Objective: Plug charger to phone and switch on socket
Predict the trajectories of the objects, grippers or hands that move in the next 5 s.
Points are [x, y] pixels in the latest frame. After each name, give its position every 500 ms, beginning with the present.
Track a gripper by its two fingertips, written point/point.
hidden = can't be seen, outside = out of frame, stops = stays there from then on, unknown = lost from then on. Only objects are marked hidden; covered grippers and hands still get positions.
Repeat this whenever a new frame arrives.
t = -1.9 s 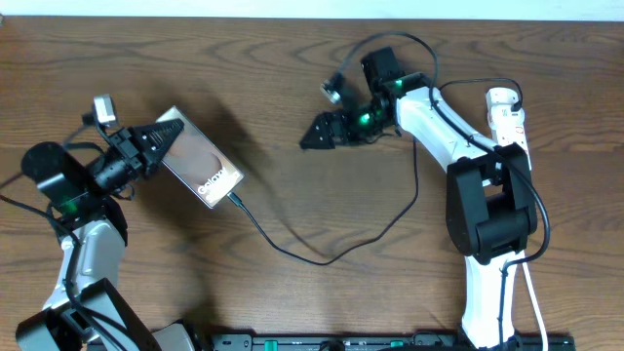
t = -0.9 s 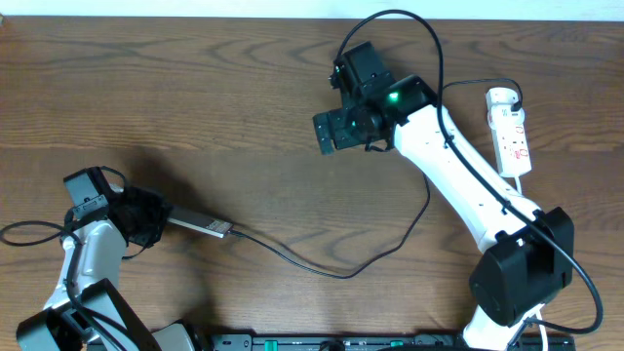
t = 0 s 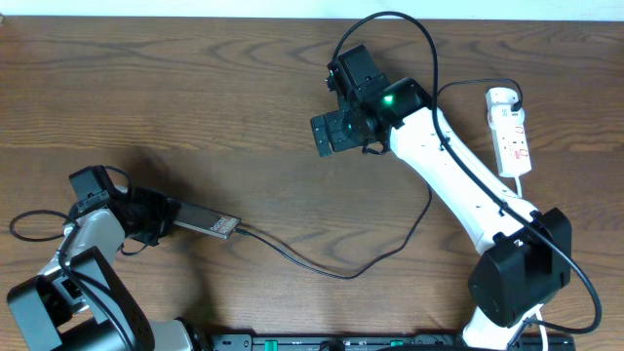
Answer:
Galaxy smartphone: [201, 217] [210, 207] [213, 200] stops
robot's left gripper: [175, 213]/[177, 203] [175, 214]/[179, 197] [169, 167]/[176, 146] [185, 132]/[205, 130] [208, 143]/[232, 141] [215, 140]/[252, 135] [212, 140]/[249, 134] [212, 143]/[250, 136] stops
robot's right gripper: [320, 139]/[366, 127] [320, 139]/[366, 127] [321, 139]/[367, 127] [332, 130]/[380, 119] [476, 52]/[534, 64] [541, 78]/[593, 87] [509, 101]/[550, 109] [490, 112]/[528, 121] [484, 117]/[521, 126] stops

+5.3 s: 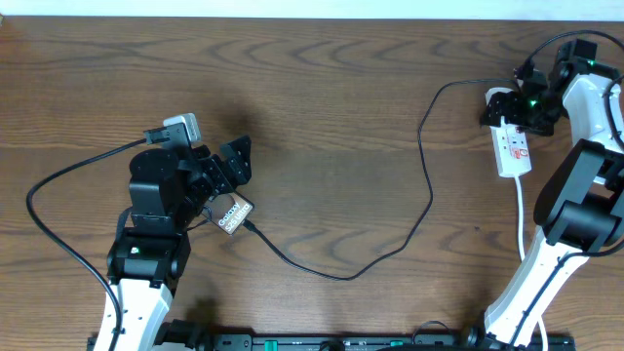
robot's left gripper: [211, 146]/[248, 138] [211, 146]/[248, 139] [211, 146]/[248, 139] [211, 146]/[248, 139] [211, 148]/[248, 140] [211, 148]/[248, 140] [184, 148]/[229, 145] [173, 186]/[221, 192] [173, 198]/[218, 200] stops
robot's right gripper: [480, 122]/[515, 129] [443, 130]/[471, 140] [442, 124]/[469, 134] [467, 126]/[501, 138] [530, 94]/[583, 122] [536, 92]/[590, 122] [536, 92]/[590, 123] [536, 92]/[590, 123] [536, 93]/[590, 123] [536, 93]/[590, 123] [519, 63]/[572, 88]

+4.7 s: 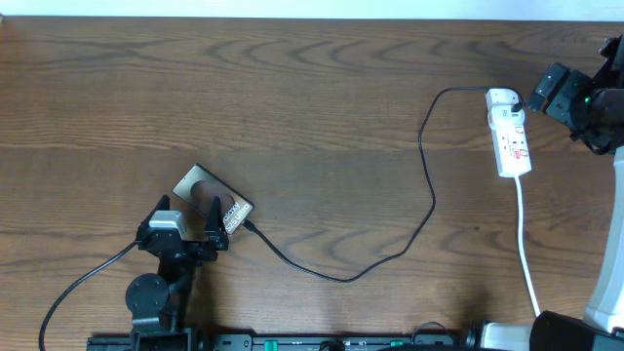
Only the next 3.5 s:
robot's right gripper: [536, 93]/[590, 123] [487, 77]/[539, 93] [461, 179]/[506, 189] [461, 197]/[507, 208] [466, 194]/[514, 204] stops

